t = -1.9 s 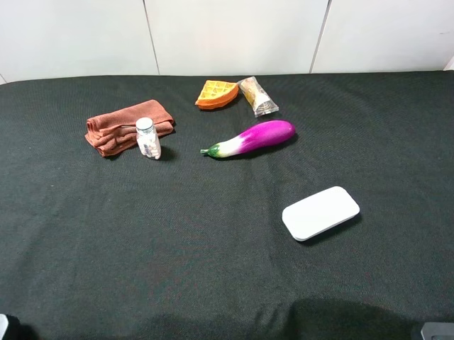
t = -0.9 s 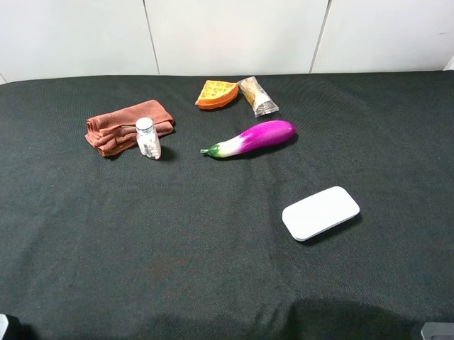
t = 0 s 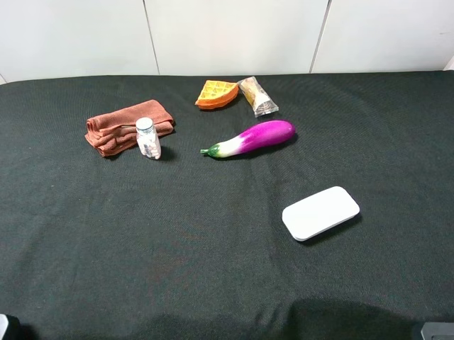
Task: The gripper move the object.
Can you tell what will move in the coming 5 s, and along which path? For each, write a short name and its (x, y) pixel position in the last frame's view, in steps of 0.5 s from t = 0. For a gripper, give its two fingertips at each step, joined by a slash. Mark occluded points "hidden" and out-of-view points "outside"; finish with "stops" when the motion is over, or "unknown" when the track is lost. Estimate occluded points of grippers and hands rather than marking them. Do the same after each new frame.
black robot gripper: outside outside outside outside (376, 107)/(402, 101) (339, 115)/(359, 108) (315, 120)/(326, 110) (292, 125)/(297, 112) (274, 135)/(275, 119) (270, 149)/(267, 128) (270, 153)/(264, 130)

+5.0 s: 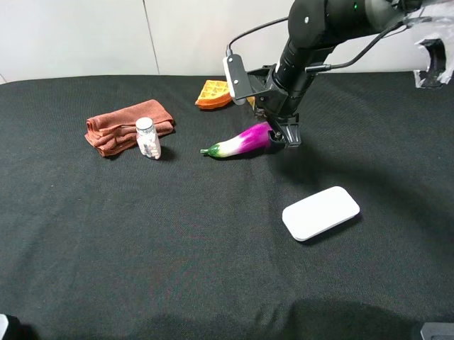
purple and white eggplant: (253, 139) (253, 139) (253, 139) (253, 139) (253, 139) (253, 139) (254, 140) (255, 140) (259, 133) (272, 123) (296, 116)
black robot gripper: (270, 153)/(264, 130) (265, 149)/(258, 127) (265, 151)/(257, 128) (264, 153)/(256, 130) (263, 158)/(255, 134) (263, 162)/(255, 138) (263, 158)/(256, 138) (262, 153)/(259, 136) (261, 146)/(263, 129) (267, 136)/(277, 120) (285, 128)/(301, 115)

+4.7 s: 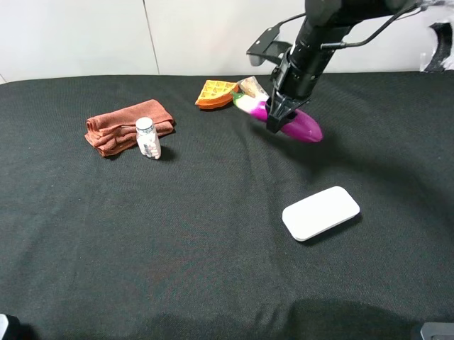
purple and white eggplant: (280, 118) (308, 115) (337, 112) (365, 109) (393, 136) (393, 158) (392, 177) (391, 179) (390, 181) (387, 190) (385, 196)
black robot gripper: (272, 131)/(285, 117) (296, 125)/(314, 113) (320, 120)/(342, 109) (344, 114)/(371, 105) (371, 141)/(399, 133) (372, 164)/(401, 156) (372, 184)/(402, 175) (371, 185)/(401, 177) (371, 187)/(400, 179) (368, 196)/(397, 189) (367, 203)/(394, 195)

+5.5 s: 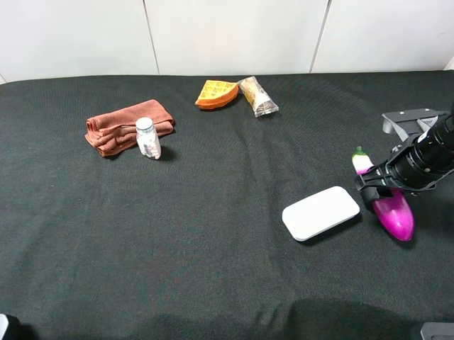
black robot gripper: (367, 203)/(394, 195) (366, 203)/(394, 195) (366, 203)/(394, 195) (364, 203)/(397, 194) (361, 198)/(400, 188) (362, 188)/(397, 179) (367, 172)/(398, 166) (409, 98)/(440, 98) outside outside outside

